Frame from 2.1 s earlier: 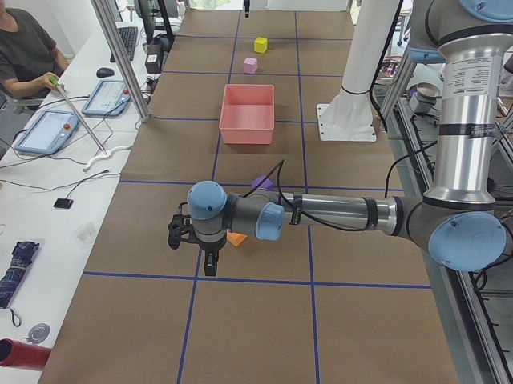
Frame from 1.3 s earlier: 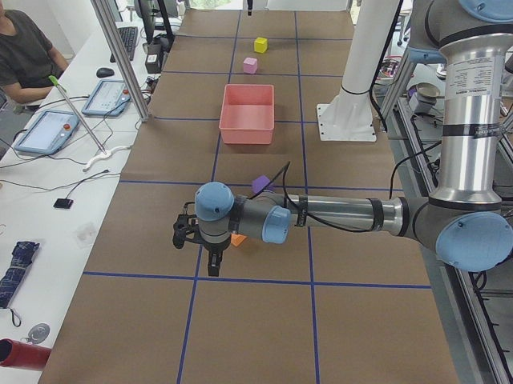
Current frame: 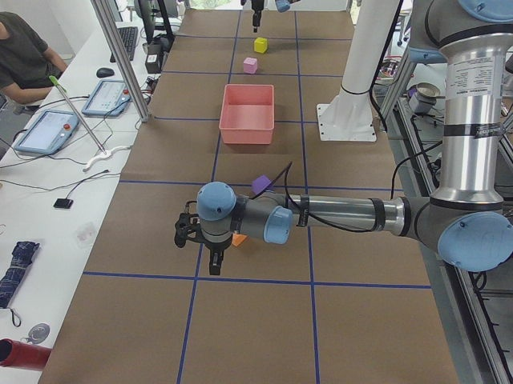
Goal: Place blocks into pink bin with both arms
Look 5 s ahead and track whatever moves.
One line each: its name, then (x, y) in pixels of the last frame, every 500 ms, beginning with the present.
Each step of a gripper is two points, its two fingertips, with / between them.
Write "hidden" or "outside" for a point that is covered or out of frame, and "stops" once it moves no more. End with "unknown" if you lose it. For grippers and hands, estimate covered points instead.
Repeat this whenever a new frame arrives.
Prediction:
yellow block: (261, 46) (261, 46) (261, 46) (261, 46) (260, 46) (255, 45) (249, 44) (247, 48) (255, 67) (264, 86) (263, 94)
robot's left gripper: (217, 268)/(221, 240) (216, 268)/(221, 240) (216, 270)/(221, 242) (216, 269)/(220, 241) (219, 253)/(222, 227) (226, 238)/(233, 215) (229, 237)/(239, 217) (233, 238)/(244, 219) (228, 240)/(240, 223) (229, 241)/(242, 224) (236, 235)/(244, 223)
robot's right gripper: (255, 31)/(258, 25) (257, 38)/(260, 32) (258, 40)/(262, 34) (259, 43)/(263, 37) (261, 45)/(263, 40) (257, 40)/(259, 37) (248, 33)/(250, 31) (246, 46)/(249, 45) (253, 65)/(257, 64) (265, 85)/(267, 82) (260, 92)/(263, 88)

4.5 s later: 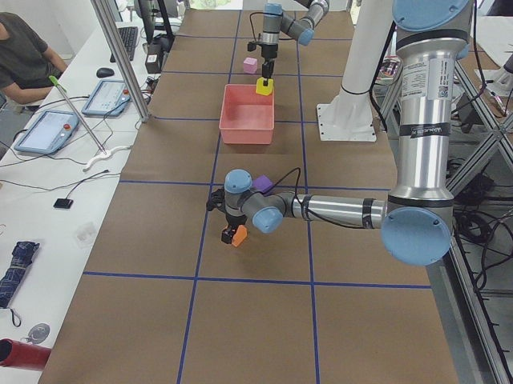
yellow block: (265, 86) (263, 95) (261, 103) (260, 107) (260, 107) (260, 107) (260, 107) (260, 107) hidden hidden hidden
orange block: (236, 236) hidden hidden hidden hidden hidden hidden (246, 119) hidden hidden hidden
robot's left gripper: (229, 241)/(242, 224) (236, 234)/(244, 222) (237, 183)/(240, 169) (240, 130)/(239, 117) (247, 109)/(245, 99) (247, 113)/(245, 103) (244, 116)/(241, 103) (235, 120)/(233, 104) (233, 154)/(235, 138) (243, 178)/(248, 161) (249, 184)/(257, 168)
robot's right gripper: (265, 85)/(267, 82) (260, 92)/(263, 88) (248, 75)/(254, 71) (238, 56)/(246, 53) (240, 51)/(246, 46) (243, 59)/(248, 51) (246, 65)/(251, 57) (248, 65)/(251, 60) (248, 65)/(251, 60) (242, 60)/(245, 56) (241, 68)/(246, 64)

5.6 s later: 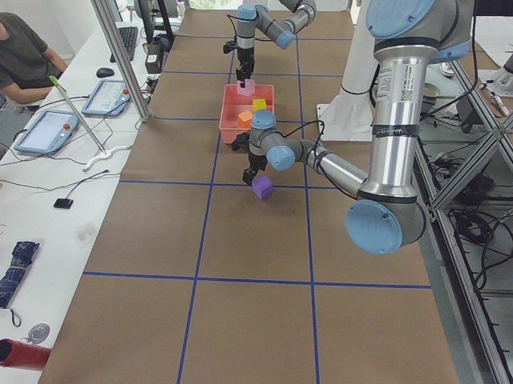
pink block: (246, 87) (240, 103) stops
purple block: (263, 187) (263, 187) (264, 183) (266, 179) (261, 154) (251, 114) hidden hidden hidden hidden (260, 124)
robot's left gripper: (249, 184)/(262, 171) (252, 189)/(266, 177) (256, 190)/(269, 177) (259, 189)/(268, 180) (258, 150)/(263, 140) (249, 115)/(252, 105) (246, 120)/(251, 103) (255, 138)/(260, 120) (248, 181)/(256, 163) (233, 240)/(242, 218) (238, 265)/(244, 239)
robot's right gripper: (243, 87)/(247, 83) (239, 92)/(246, 85) (238, 92)/(246, 84) (235, 71)/(243, 65) (240, 48)/(245, 42) (244, 43)/(248, 36) (244, 43)/(248, 36) (244, 39)/(247, 31) (251, 23)/(252, 16) (258, 13)/(258, 6) (257, 10)/(257, 4)

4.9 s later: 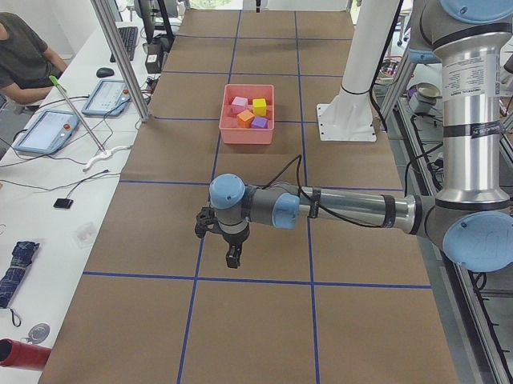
robot's left gripper: (236, 263)/(243, 238) (237, 259)/(242, 234) (241, 257)/(243, 231) (237, 254)/(240, 228) (238, 250)/(241, 224) (238, 253)/(241, 227) (233, 250)/(236, 224) (234, 256)/(238, 230) (231, 250)/(236, 225) (229, 247)/(234, 222) (228, 245)/(233, 220)
robot's right gripper: (258, 10)/(257, 4) (254, 9)/(254, 3) (252, 10)/(253, 3) (250, 11)/(251, 5) (250, 12)/(251, 6) (249, 12)/(250, 6) (249, 12)/(250, 7) (248, 12)/(249, 6) (248, 11)/(249, 6) (245, 11)/(246, 4) (245, 11)/(245, 4)

